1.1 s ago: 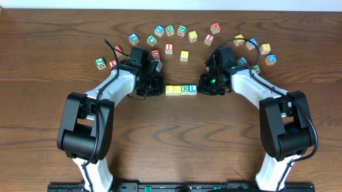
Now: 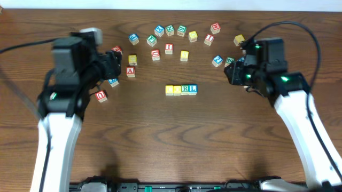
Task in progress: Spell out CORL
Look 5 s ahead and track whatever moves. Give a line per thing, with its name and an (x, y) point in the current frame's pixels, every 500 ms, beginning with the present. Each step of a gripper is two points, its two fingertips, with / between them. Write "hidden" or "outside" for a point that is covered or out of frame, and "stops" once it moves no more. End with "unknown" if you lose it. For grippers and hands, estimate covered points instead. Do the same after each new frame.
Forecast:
robot's left gripper: (102, 56)/(119, 54) (81, 56)/(112, 52) (82, 56)/(112, 52) (82, 56)/(112, 52) (82, 56)/(112, 53) (82, 56)/(112, 53) (82, 56)/(112, 53) (82, 56)/(112, 53) (82, 56)/(112, 53) (94, 90)/(121, 88) (83, 110)/(112, 106)
robot's right gripper: (226, 70)/(234, 70) (237, 75)/(267, 74) (241, 90)/(271, 89) (242, 80)/(273, 77) (250, 104)/(281, 100) (244, 107)/(272, 103) (241, 110)/(268, 107) stops

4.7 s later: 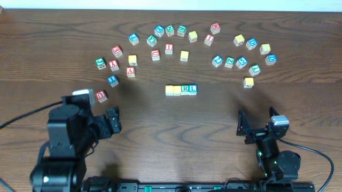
robot's left gripper: (89, 111)/(117, 107) (81, 114)/(111, 110) (79, 104)/(109, 102) (80, 109)/(108, 106) stops

